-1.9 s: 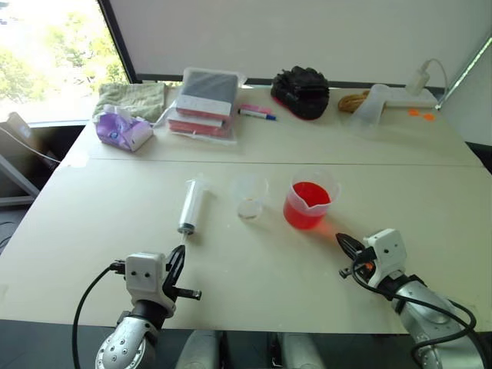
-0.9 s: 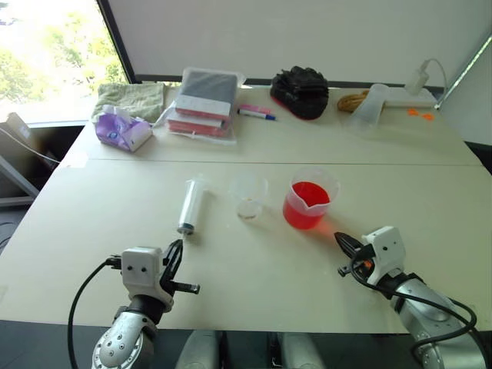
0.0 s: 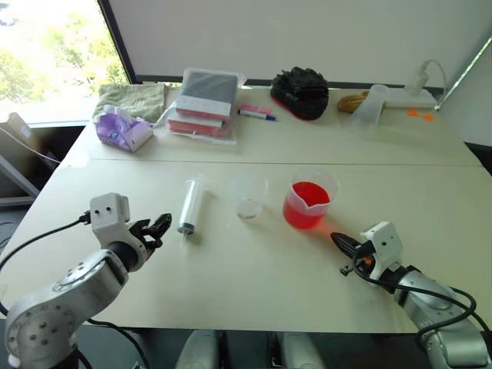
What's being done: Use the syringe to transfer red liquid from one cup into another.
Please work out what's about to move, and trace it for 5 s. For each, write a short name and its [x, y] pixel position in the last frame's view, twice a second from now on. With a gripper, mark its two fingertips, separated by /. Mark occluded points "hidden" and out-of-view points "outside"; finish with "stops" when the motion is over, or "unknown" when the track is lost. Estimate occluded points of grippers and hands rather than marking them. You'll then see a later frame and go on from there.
clear plastic syringe: [192, 207] [192, 207] [192, 207] [192, 207] [197, 206] [198, 206] [198, 206] [198, 206] [196, 205] [199, 178] [207, 115]
left gripper: [166, 214]/[170, 216] [178, 198]/[182, 203] [182, 189]/[194, 202] [179, 189]/[205, 203] [178, 189]/[212, 198] [178, 192]/[213, 198] [177, 195]/[213, 199] [177, 197]/[213, 199] [183, 196]/[209, 198] [190, 171]/[212, 172] [196, 109]/[220, 109]
right gripper: [331, 235]/[333, 233] [334, 247]/[336, 244] [350, 212]/[351, 209] [333, 205]/[335, 202] [326, 204]/[328, 201] [323, 201]/[325, 198] [320, 197]/[321, 194] [317, 197]/[318, 194] [314, 196]/[316, 193] [311, 196]/[313, 192] [307, 196]/[309, 193]

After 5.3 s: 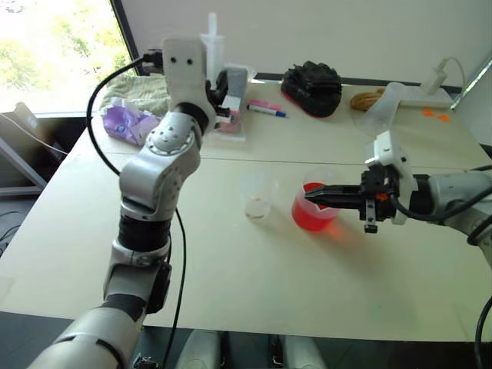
clear plastic syringe: [212, 77] [271, 38] [307, 67] [335, 113] [340, 140] [333, 151] [330, 157] [331, 162] [330, 161] [329, 161] [323, 159]
left gripper: [200, 72]/[224, 72] [260, 27]/[292, 28] [297, 55]/[329, 61] [326, 101]/[356, 114] [332, 128]/[360, 143] [326, 138]/[351, 152] [324, 144]/[348, 158] [325, 149]/[348, 163] [324, 148]/[347, 163] [323, 148]/[347, 161] [317, 147]/[341, 159]
right gripper: [304, 197]/[306, 194] [301, 195]/[303, 192] [336, 168]/[338, 165] [380, 135]/[383, 131] [395, 114]/[398, 108] [384, 113]/[388, 107] [371, 119]/[380, 108] [353, 130]/[370, 112] [335, 138]/[358, 120] [322, 138]/[340, 125] [321, 128]/[333, 120]

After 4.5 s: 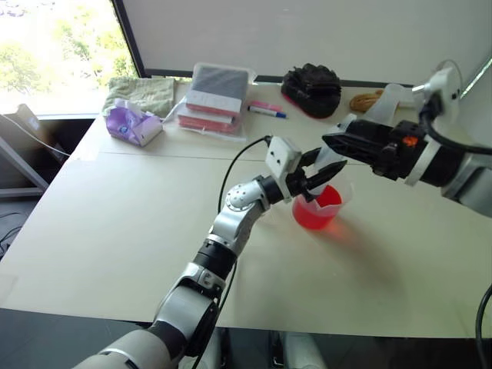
clear plastic syringe: [329, 161] [323, 159] [320, 157] [320, 155] [321, 150] [323, 150] [326, 150] [329, 150] [333, 142] [339, 106] [323, 84]
left gripper: [323, 148]/[347, 161] [317, 147]/[341, 159] [313, 146]/[337, 157] [312, 144]/[337, 155] [312, 143]/[337, 154] [314, 145]/[338, 157] [316, 148]/[340, 160] [318, 148]/[342, 161] [320, 141]/[346, 152] [326, 107]/[356, 116] [310, 83]/[341, 91]
right gripper: [322, 138]/[340, 125] [321, 128]/[333, 120] [321, 121]/[329, 116] [322, 117]/[330, 113] [324, 108]/[332, 105] [324, 111]/[338, 105] [324, 114]/[344, 106] [334, 114]/[358, 102] [357, 109]/[379, 96] [362, 111]/[383, 99] [351, 112]/[371, 99]

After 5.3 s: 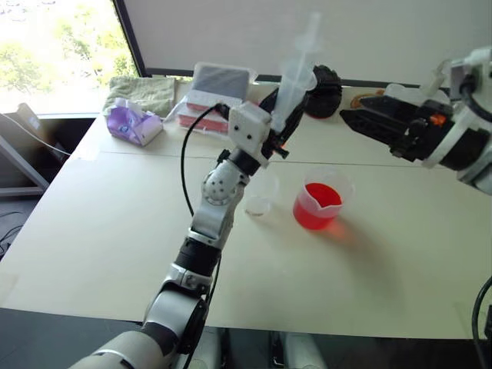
clear plastic syringe: [292, 90] [281, 122] [281, 126] [281, 130] [280, 136] [278, 142] [276, 147] [275, 149] [275, 149] [273, 150] [270, 151]
left gripper: [282, 86]/[309, 95] [271, 114]/[297, 121] [272, 117]/[297, 125] [273, 121]/[297, 128] [272, 127]/[296, 135] [270, 133]/[294, 141] [268, 138]/[293, 146] [267, 139]/[292, 148] [267, 140]/[292, 148] [265, 140]/[290, 148] [263, 141]/[287, 148]
right gripper: [340, 113]/[359, 100] [326, 106]/[344, 93] [325, 105]/[342, 92] [323, 104]/[340, 92] [315, 105]/[331, 92] [303, 108]/[316, 94] [290, 111]/[301, 96] [283, 107]/[293, 96] [277, 106]/[286, 99] [273, 108]/[281, 102] [268, 111]/[276, 105]

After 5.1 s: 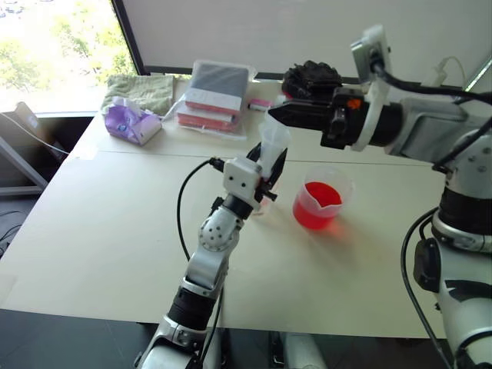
clear plastic syringe: [270, 151] [268, 153] [267, 155] [265, 158] [265, 159] [265, 159] [267, 158] [271, 155] [263, 143] [238, 121] [212, 100]
left gripper: [262, 141]/[287, 148] [260, 142]/[285, 148] [259, 142]/[284, 148] [258, 144]/[283, 149] [258, 145]/[283, 150] [258, 145]/[283, 151] [260, 144]/[285, 151] [265, 141]/[290, 148] [257, 130]/[282, 135] [227, 112]/[253, 112] [198, 94]/[225, 89]
right gripper: [268, 111]/[275, 106] [265, 115]/[273, 109] [263, 118]/[270, 113] [261, 125]/[268, 119] [261, 129]/[268, 124] [256, 135]/[265, 124] [259, 139]/[271, 124] [279, 140]/[290, 126] [290, 141]/[300, 127] [286, 142]/[296, 129] [283, 142]/[293, 131]

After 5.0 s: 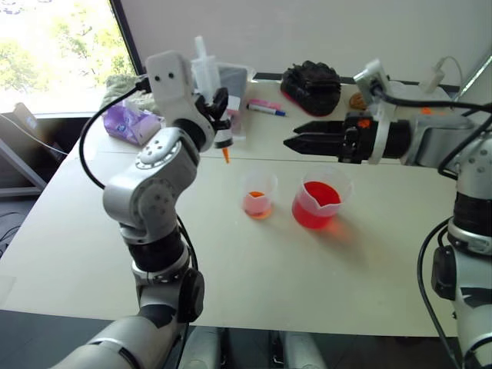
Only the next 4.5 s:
clear plastic syringe: [212, 100] [202, 146] [205, 182] [212, 198] stops
left gripper: [198, 94]/[225, 89] [190, 139]/[212, 138] [195, 176]/[215, 176] [202, 190]/[223, 191] [197, 193]/[221, 195] [188, 186]/[219, 189] [174, 163]/[211, 166] [159, 164]/[201, 168] [167, 185]/[207, 193] [181, 206]/[215, 225]
right gripper: [283, 142]/[293, 131] [291, 146]/[299, 130] [297, 150]/[304, 131] [297, 152]/[307, 133] [296, 153]/[307, 134] [298, 158]/[309, 139] [307, 173]/[317, 152] [340, 171]/[358, 153] [360, 214]/[373, 197] [349, 251]/[358, 226]

